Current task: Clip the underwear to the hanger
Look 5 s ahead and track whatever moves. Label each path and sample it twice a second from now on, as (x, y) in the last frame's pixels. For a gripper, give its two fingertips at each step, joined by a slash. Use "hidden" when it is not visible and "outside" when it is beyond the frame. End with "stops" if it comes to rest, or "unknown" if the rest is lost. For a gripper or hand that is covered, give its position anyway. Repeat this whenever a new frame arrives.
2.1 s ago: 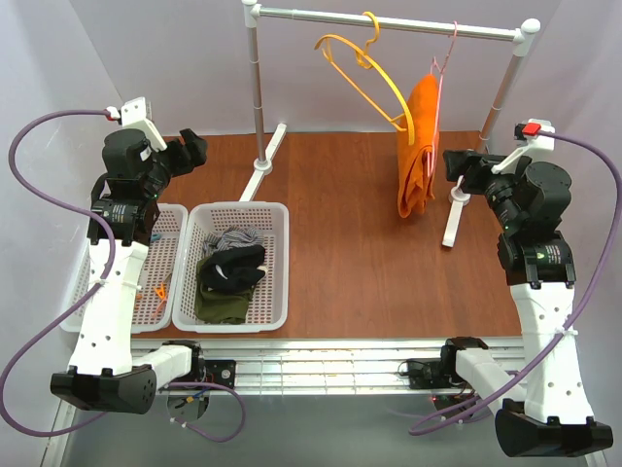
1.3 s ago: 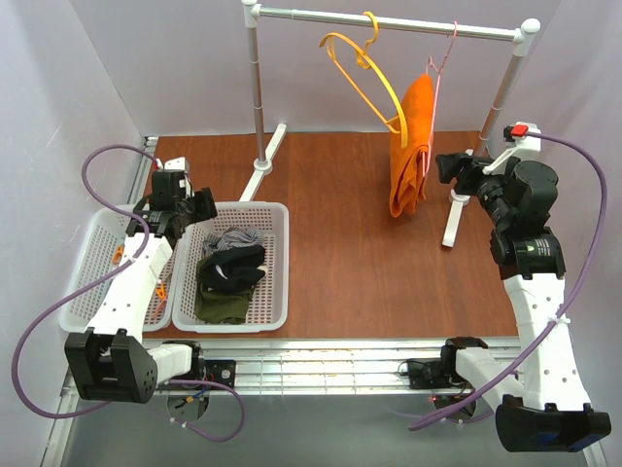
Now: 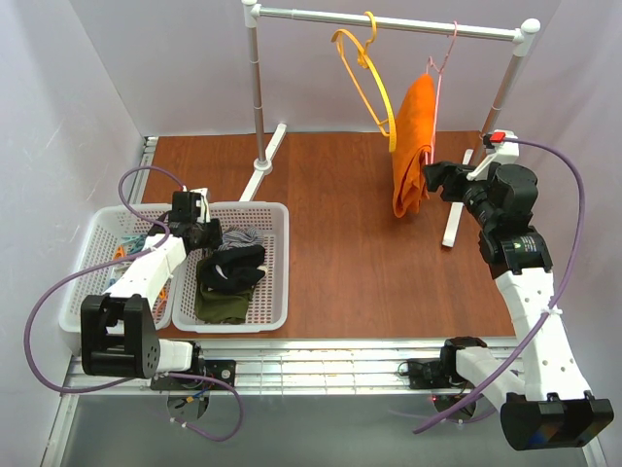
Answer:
grey striped underwear: (233, 243) (233, 243) (233, 241) (227, 214) (275, 196) (362, 195) (337, 265) stops
left gripper: (212, 240)/(214, 250) (211, 238)/(213, 243) (214, 228)/(216, 233) (212, 176)/(214, 181) (264, 143)/(265, 148) (354, 138)/(352, 143) (320, 264)/(315, 271) (327, 276)/(320, 284) (336, 274)/(326, 284) (335, 281)/(327, 289) (332, 282)/(327, 288)
right gripper: (424, 168)/(429, 190) (418, 170)/(424, 192) (417, 170)/(422, 192) (416, 163)/(421, 184) (418, 162)/(423, 183) (423, 167)/(427, 189) (393, 247)/(400, 262) (379, 256)/(380, 273) (382, 257)/(383, 273) (384, 260)/(385, 274) (383, 263)/(384, 273)

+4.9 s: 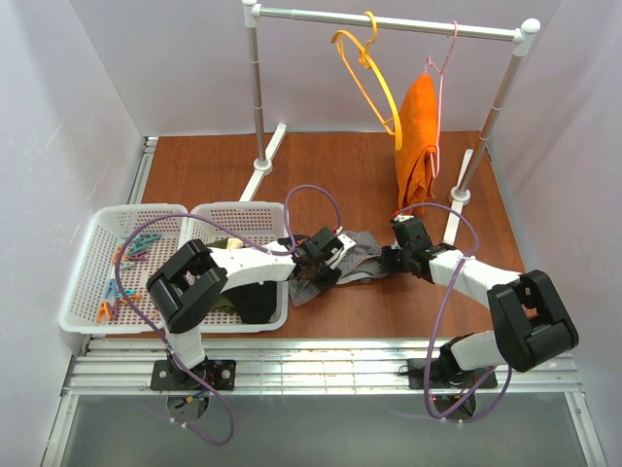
grey striped underwear: (337, 265) (337, 264) (343, 258) (347, 249) (351, 242) (343, 242) (305, 239) (328, 237) (351, 237) (349, 241) (356, 252)
left gripper: (332, 282)/(327, 288) (330, 283)/(327, 287) (341, 252)/(338, 257) (340, 227)/(338, 232) (335, 210)/(333, 215) (316, 218)/(314, 222) (312, 206)/(310, 210) (336, 198)/(334, 203) (351, 201)/(348, 205) (354, 204)/(351, 209) (346, 230)/(340, 238)
right gripper: (383, 262)/(384, 273) (383, 269)/(384, 273) (386, 262)/(387, 267) (390, 239)/(391, 244) (396, 223)/(397, 228) (406, 231)/(407, 239) (400, 231)/(404, 249) (371, 233)/(381, 249) (361, 239)/(371, 253) (369, 247)/(374, 259) (385, 237)/(387, 245)

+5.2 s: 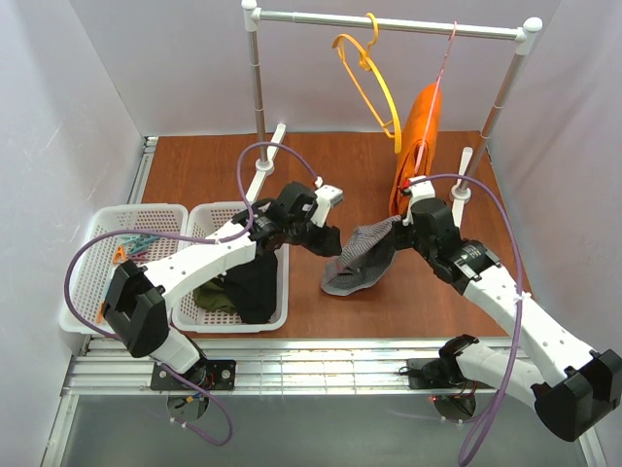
grey striped underwear: (361, 258) (372, 262) (373, 262) (370, 252) (366, 242) (363, 232) (356, 230) (355, 248) (358, 276) stops
left gripper: (340, 247)/(331, 256) (348, 283)/(338, 293) (347, 294)/(340, 301) (336, 270)/(330, 276) (324, 247)/(320, 252) (313, 224)/(310, 228) (314, 217)/(311, 221) (308, 261)/(304, 264) (319, 290)/(313, 299) (336, 283)/(322, 300) (349, 287)/(331, 305)
right gripper: (394, 229)/(395, 234) (391, 234)/(393, 240) (391, 234)/(393, 240) (396, 223)/(397, 229) (401, 211)/(402, 217) (406, 199)/(407, 205) (402, 207)/(403, 213) (401, 240)/(402, 245) (404, 264)/(405, 277) (402, 270)/(407, 293) (388, 259)/(396, 279)

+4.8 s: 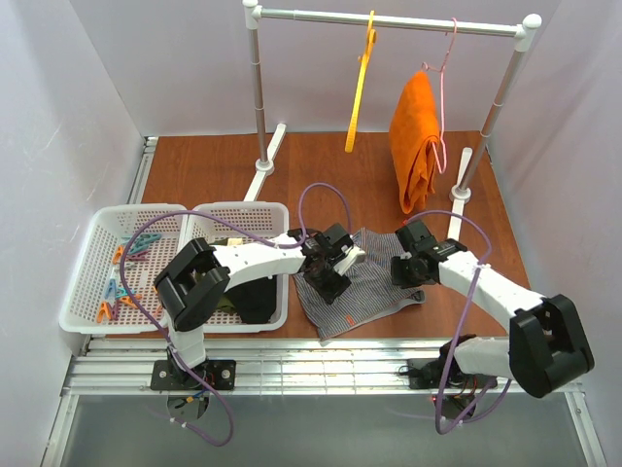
grey striped underwear: (358, 282) (349, 273) (341, 265) (340, 259) stops
left gripper: (348, 286)/(329, 304) (351, 288)/(334, 307) (355, 291)/(338, 311) (370, 281)/(356, 304) (376, 278)/(364, 303) (377, 273)/(364, 296) (375, 246)/(360, 265) (357, 208)/(345, 225) (286, 141)/(292, 160) (265, 125)/(279, 147) (262, 129)/(278, 149)
right gripper: (394, 267)/(401, 288) (379, 247)/(389, 266) (363, 227)/(376, 244) (355, 212)/(368, 231) (351, 209)/(364, 227) (346, 201)/(359, 219) (336, 163)/(349, 180) (334, 119)/(348, 138) (362, 71)/(377, 100) (372, 102)/(381, 123) (381, 113)/(388, 130)

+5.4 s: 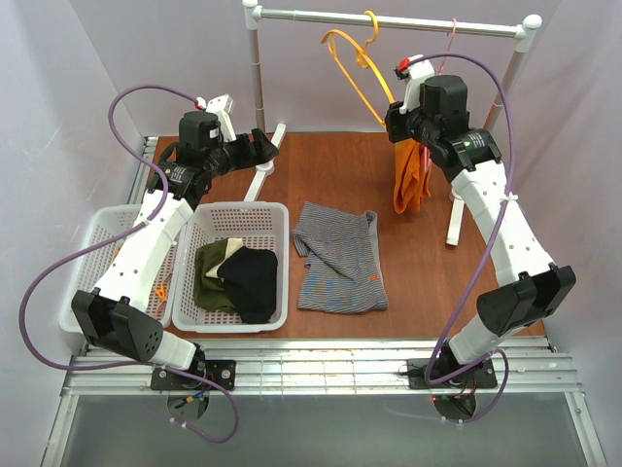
yellow plastic hanger: (366, 76) (368, 68) (369, 61) (364, 76) (350, 125) (342, 150) (339, 154) (343, 172) (340, 215) (354, 235) (369, 245)
left gripper: (259, 131)/(277, 152) (261, 132)/(278, 153) (262, 133)/(279, 153) (272, 136)/(291, 156) (297, 144)/(320, 163) (313, 149)/(338, 168) (328, 162)/(337, 169) (331, 176)/(336, 182) (322, 216)/(325, 220) (336, 235)/(338, 240) (354, 242)/(356, 248)
right gripper: (388, 122)/(393, 135) (388, 118)/(392, 129) (388, 114)/(391, 123) (384, 129)/(387, 136) (376, 171)/(379, 178) (373, 193)/(375, 199) (365, 197)/(368, 204) (355, 205)/(366, 222) (372, 197)/(382, 222) (383, 192)/(390, 219) (388, 195)/(395, 223)

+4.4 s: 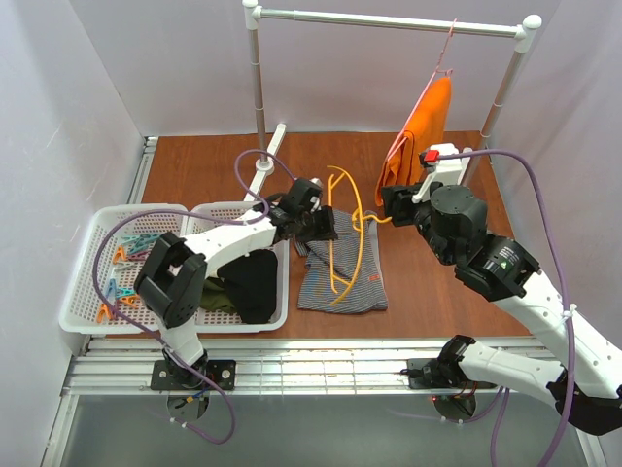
yellow plastic hanger: (351, 233) (367, 244) (374, 249) (381, 255) (388, 260) stops
left gripper: (332, 233)/(334, 238) (352, 242)/(354, 247) (361, 240)/(364, 250) (369, 238)/(374, 254) (378, 236)/(384, 257) (341, 212)/(350, 234) (213, 191)/(228, 210) (160, 210)/(173, 223) (147, 232)/(159, 238) (141, 242)/(150, 247) (138, 246)/(145, 252)
right gripper: (382, 192)/(389, 218) (388, 195)/(395, 223) (387, 196)/(395, 224) (386, 198)/(395, 225) (386, 199)/(395, 227) (378, 202)/(386, 227) (350, 202)/(358, 221) (326, 188)/(335, 200) (320, 183)/(331, 192) stops

